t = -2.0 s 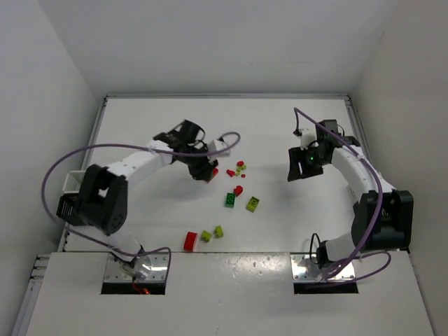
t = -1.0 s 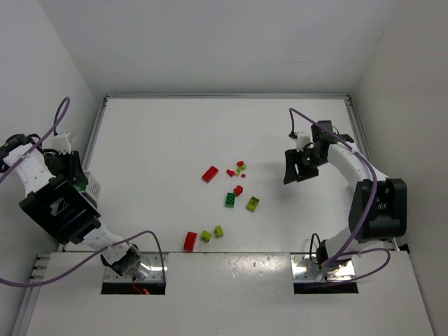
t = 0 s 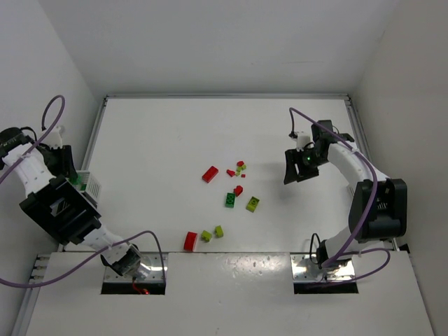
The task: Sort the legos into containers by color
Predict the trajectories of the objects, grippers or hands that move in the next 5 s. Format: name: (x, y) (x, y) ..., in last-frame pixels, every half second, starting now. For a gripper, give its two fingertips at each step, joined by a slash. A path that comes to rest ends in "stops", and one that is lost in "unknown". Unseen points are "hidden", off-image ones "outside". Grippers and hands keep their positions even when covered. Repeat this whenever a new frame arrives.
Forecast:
dark green lego brick: (230, 200) (230, 200) (230, 200) (230, 200) (230, 200) (230, 200) hidden hidden (92, 168) (88, 174) (84, 181)
robot's left gripper: (65, 176)/(77, 175) (92, 118)/(119, 130) (208, 137)/(224, 152) (217, 185)/(232, 198) (231, 193)/(244, 203) (227, 195)/(239, 203) (226, 196)/(233, 201) (164, 145)/(174, 147) (81, 168)/(91, 166) (72, 179)/(81, 176) (70, 176)/(89, 171)
robot's right gripper: (285, 182)/(296, 181) (286, 182)/(297, 180) (288, 181)/(299, 179) (293, 179)/(306, 177) (293, 179)/(307, 176) (294, 179)/(308, 177) (294, 179)/(308, 177) (291, 180)/(305, 177) (289, 181)/(302, 179) stops

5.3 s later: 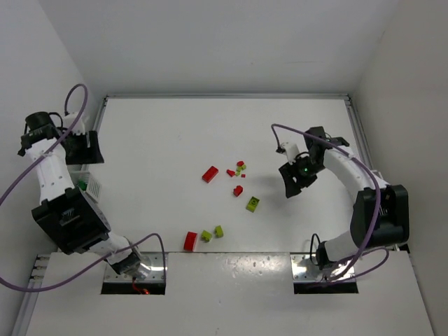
long lime lego brick: (253, 204) (253, 204) (253, 204) (253, 204) hidden hidden (354, 181) hidden hidden hidden hidden
robot's left gripper: (87, 161)/(105, 160) (128, 152)/(142, 153) (125, 149)/(139, 150) (123, 150)/(137, 150) (123, 150)/(136, 150) (141, 147)/(153, 149) (159, 141)/(171, 144) (165, 139)/(178, 142) (165, 139)/(180, 142) (170, 154)/(185, 161) (191, 177)/(203, 188)
robot's right gripper: (287, 196)/(296, 188) (261, 214)/(267, 194) (251, 212)/(261, 193) (250, 211)/(259, 194) (251, 208)/(256, 199) (284, 181)/(293, 174) (351, 182)/(363, 179) (379, 193)/(393, 192) (378, 201)/(393, 199) (370, 201)/(393, 198) (356, 194)/(377, 190)

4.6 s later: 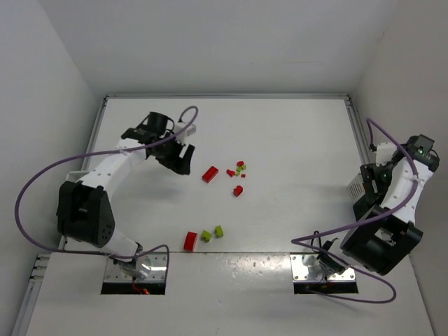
long red lego brick: (210, 174) (210, 174) (210, 174) (194, 162) (138, 151) (95, 173) (85, 194) (79, 200) hidden hidden hidden
robot's left gripper: (176, 164)/(190, 173) (194, 177)/(206, 188) (206, 171)/(216, 180) (206, 168)/(211, 173) (128, 136)/(137, 137) (86, 170)/(96, 168) (84, 190)/(93, 189) (68, 199)/(78, 196) (62, 197)/(72, 195) stops
robot's right gripper: (367, 199)/(389, 196) (354, 194)/(374, 190) (340, 192)/(359, 187) (309, 182)/(324, 175) (252, 207)/(256, 193) (231, 234)/(228, 213) (227, 237)/(222, 214) stops

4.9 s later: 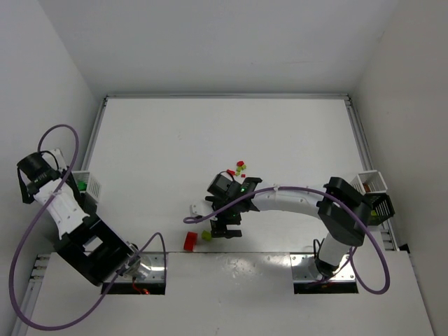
robot's left gripper: (65, 199)/(75, 195) (65, 198)/(74, 194) (60, 198)/(76, 192) (53, 178)/(70, 172) (68, 177)/(84, 172) (70, 177)/(85, 172) (89, 173)/(103, 172) (148, 170)/(158, 176) (169, 170)/(178, 178) (170, 172)/(179, 181) (167, 182)/(178, 196)
robot's right gripper: (227, 237)/(223, 214) (227, 237)/(223, 214) (228, 237)/(223, 214) (227, 238)/(223, 215) (222, 239)/(217, 217) (220, 236)/(217, 224) (226, 213)/(226, 205) (286, 170)/(292, 164) (352, 173)/(361, 170) (376, 193)/(386, 191) (370, 205)/(384, 203)

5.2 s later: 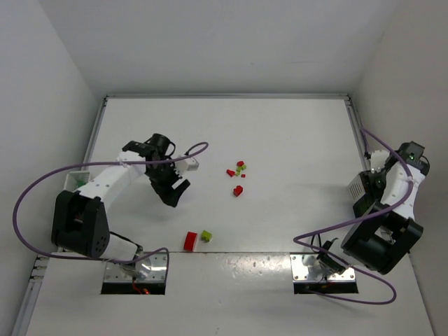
wide red lego brick: (190, 241) (190, 241) (190, 241) hidden (190, 241) hidden hidden hidden (110, 170) (97, 175) (84, 179)
robot's left gripper: (167, 191)/(176, 206) (185, 216)/(186, 234) (186, 229)/(186, 247) (192, 234)/(188, 256) (196, 229)/(192, 252) (191, 232)/(187, 254) (193, 232)/(190, 249) (192, 181)/(200, 197) (124, 159)/(143, 162) (89, 176)/(109, 173) (73, 181)/(93, 176)
robot's right gripper: (369, 205)/(384, 202) (365, 202)/(381, 200) (366, 201)/(382, 198) (366, 200)/(381, 198) (365, 200)/(380, 197) (364, 201)/(379, 198) (361, 203)/(376, 199) (324, 194)/(335, 188) (254, 209)/(259, 199) (215, 226)/(219, 215) (208, 243)/(211, 231)

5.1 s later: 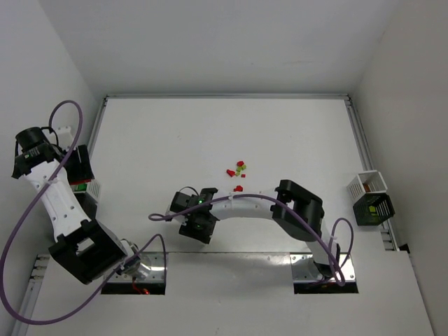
wide red lego brick: (81, 180) (83, 183) (82, 193) (77, 198) (76, 199) hidden hidden hidden hidden hidden hidden
robot's left gripper: (73, 181)/(93, 177) (75, 184)/(95, 181) (70, 198)/(91, 194) (59, 200)/(80, 195) (57, 202)/(82, 196) (49, 175)/(78, 172) (158, 149)/(176, 162) (191, 148)/(210, 163) (206, 146)/(222, 164) (205, 150)/(222, 167) (208, 155)/(224, 172)
robot's right gripper: (205, 241)/(209, 230) (206, 237)/(207, 232) (212, 233)/(214, 228) (213, 230)/(214, 225) (213, 229)/(215, 224) (218, 207)/(220, 202) (275, 167)/(279, 164) (350, 170)/(356, 168) (374, 192)/(381, 192) (374, 203)/(381, 203) (367, 199)/(383, 198)

